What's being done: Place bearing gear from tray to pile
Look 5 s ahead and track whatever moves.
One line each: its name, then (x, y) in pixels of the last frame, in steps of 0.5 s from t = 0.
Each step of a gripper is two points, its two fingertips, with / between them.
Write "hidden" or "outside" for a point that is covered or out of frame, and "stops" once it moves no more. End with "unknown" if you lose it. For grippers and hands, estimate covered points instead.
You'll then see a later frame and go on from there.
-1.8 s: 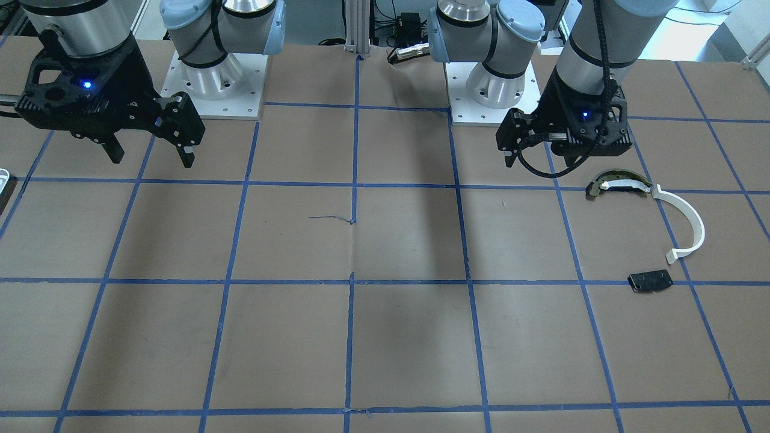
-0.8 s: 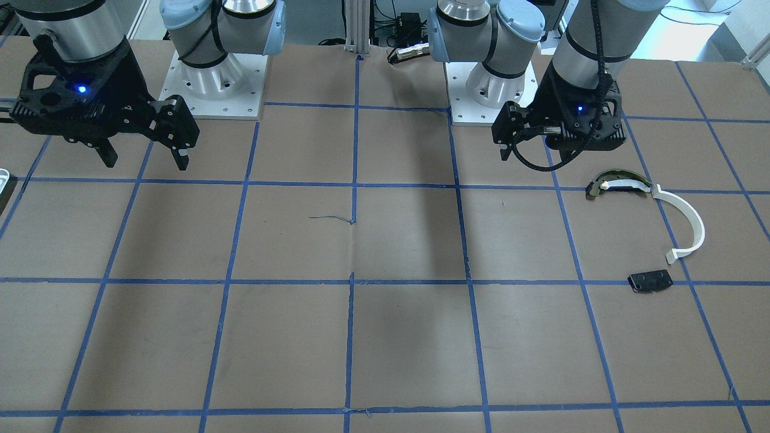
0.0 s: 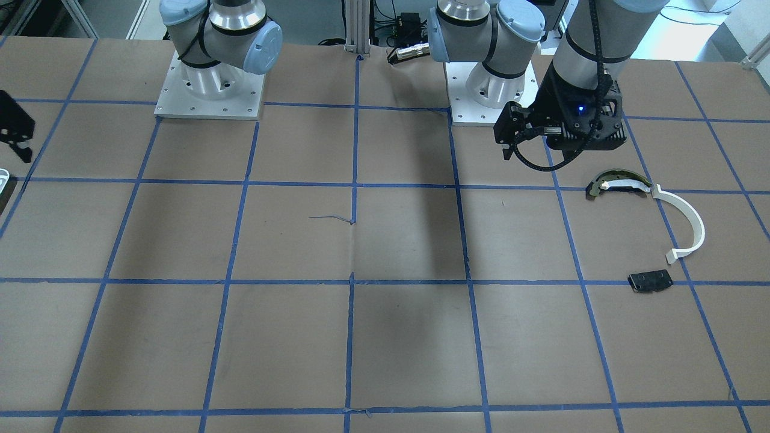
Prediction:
robot's right gripper: (11, 159)/outside outside outside outside outside outside outside outside outside outside outside

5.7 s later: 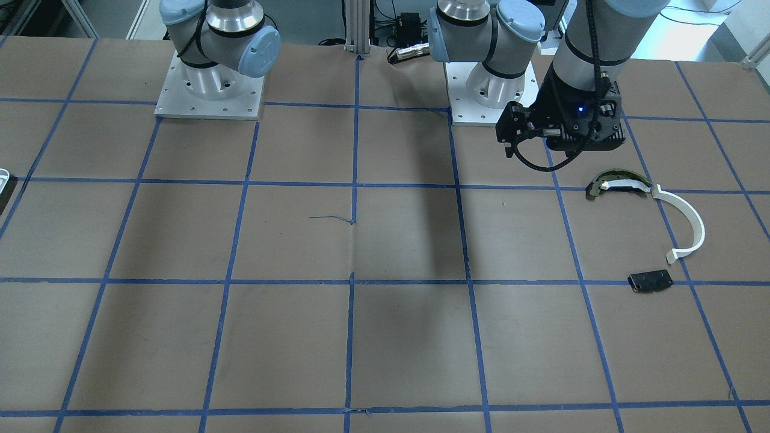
robot's left gripper: (563, 154)/(510, 155) (564, 155)/(510, 156) (564, 154)/(511, 155) (565, 155)/(512, 155) (565, 154)/(511, 155) (566, 154)/(512, 155) (567, 154)/(513, 155) (571, 156)/(517, 158) (547, 209)/(494, 209) (463, 268)/(413, 265) (403, 276)/(358, 272)
robot's right gripper: outside (91, 165)/(79, 167) (234, 194)/(225, 195) (334, 226)/(326, 227) (364, 238)/(357, 239) (366, 242)/(358, 243) (371, 241)/(344, 244) (325, 228)/(273, 236) (181, 190)/(114, 205) (30, 166)/outside outside

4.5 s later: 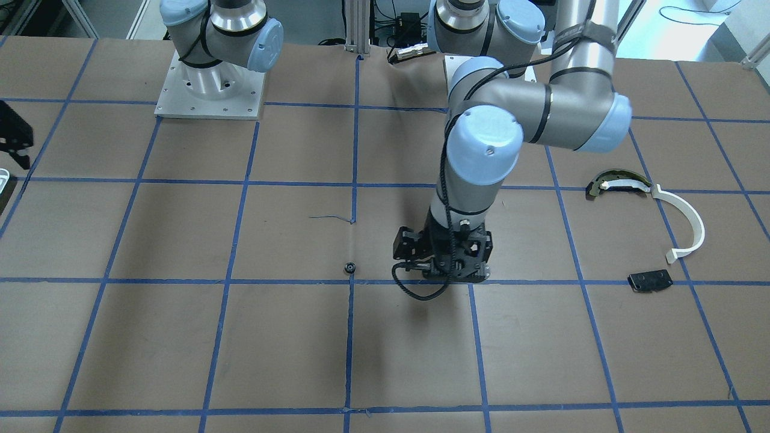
robot's left gripper: (461, 268)/(411, 266) (403, 276)/(357, 271) (381, 276)/(338, 270) (375, 274)/(333, 268) (371, 272)/(332, 265) (358, 272)/(345, 269) (363, 273)/(353, 271) (449, 286)/(437, 285) (575, 276)/(564, 276) (649, 242)/(640, 241) (653, 236)/(645, 236)
robot's right gripper: (27, 166)/outside outside outside outside outside outside outside outside outside stops

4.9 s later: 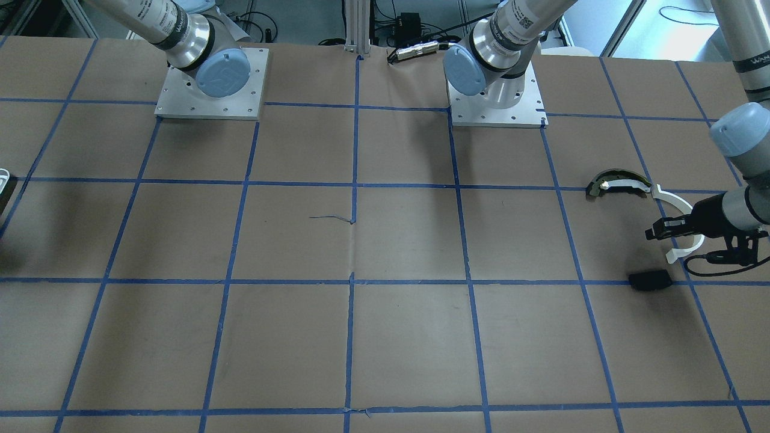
robot's left gripper: (654, 236)/(646, 236) (652, 238)/(644, 238) (661, 237)/(637, 237) (671, 243)/(636, 243) (665, 257)/(625, 256) (666, 255)/(625, 252) (671, 229)/(625, 223) (647, 213)/(598, 203) (621, 210)/(571, 199) (611, 208)/(561, 197) (575, 205)/(526, 194)
robot's right gripper: outside outside outside outside outside (54, 142)/(36, 142) (183, 160)/(168, 159) (291, 187)/(277, 185) (347, 212)/(334, 211) (354, 214)/(340, 213) (364, 214)/(327, 212)

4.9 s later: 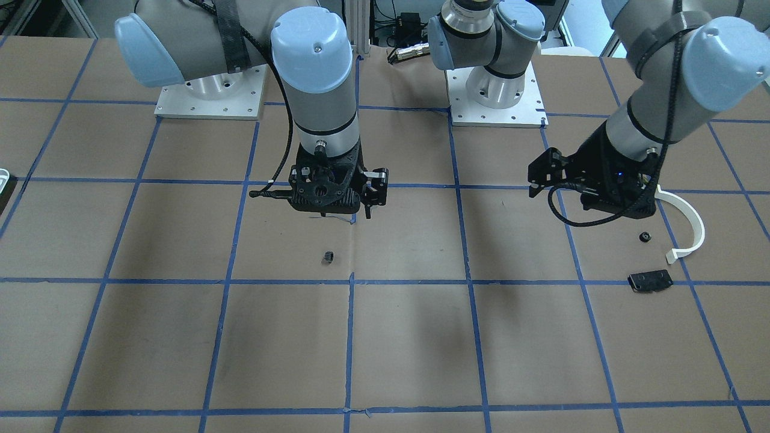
robot's left gripper: (583, 206)/(534, 194) (554, 205)/(506, 194) (538, 211)/(491, 198) (485, 228)/(438, 213) (418, 238)/(374, 226) (367, 245)/(325, 235) (343, 258)/(303, 248) (336, 260)/(299, 250) (324, 260)/(310, 256) (330, 261)/(319, 258) (401, 272)/(389, 271)
robot's right gripper: (361, 214)/(331, 213) (367, 213)/(321, 211) (307, 214)/(251, 208) (237, 203)/(171, 197) (203, 193)/(134, 191) (200, 175)/(135, 174) stops

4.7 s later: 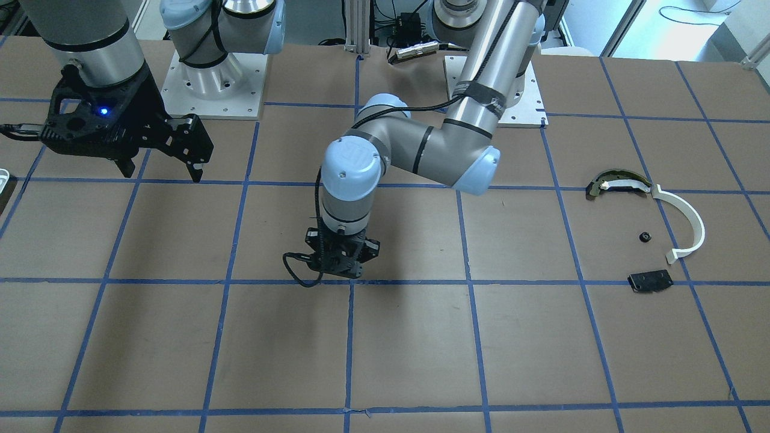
robot's left gripper: (344, 264)/(333, 261) (433, 275)/(421, 274) (550, 281)/(538, 279) (620, 263)/(608, 261) (650, 240)/(640, 238) (648, 237)/(638, 236) (645, 237)/(635, 237) (646, 236)/(636, 235) (656, 236)/(630, 234) (673, 240)/(635, 237) (675, 228)/(626, 222)

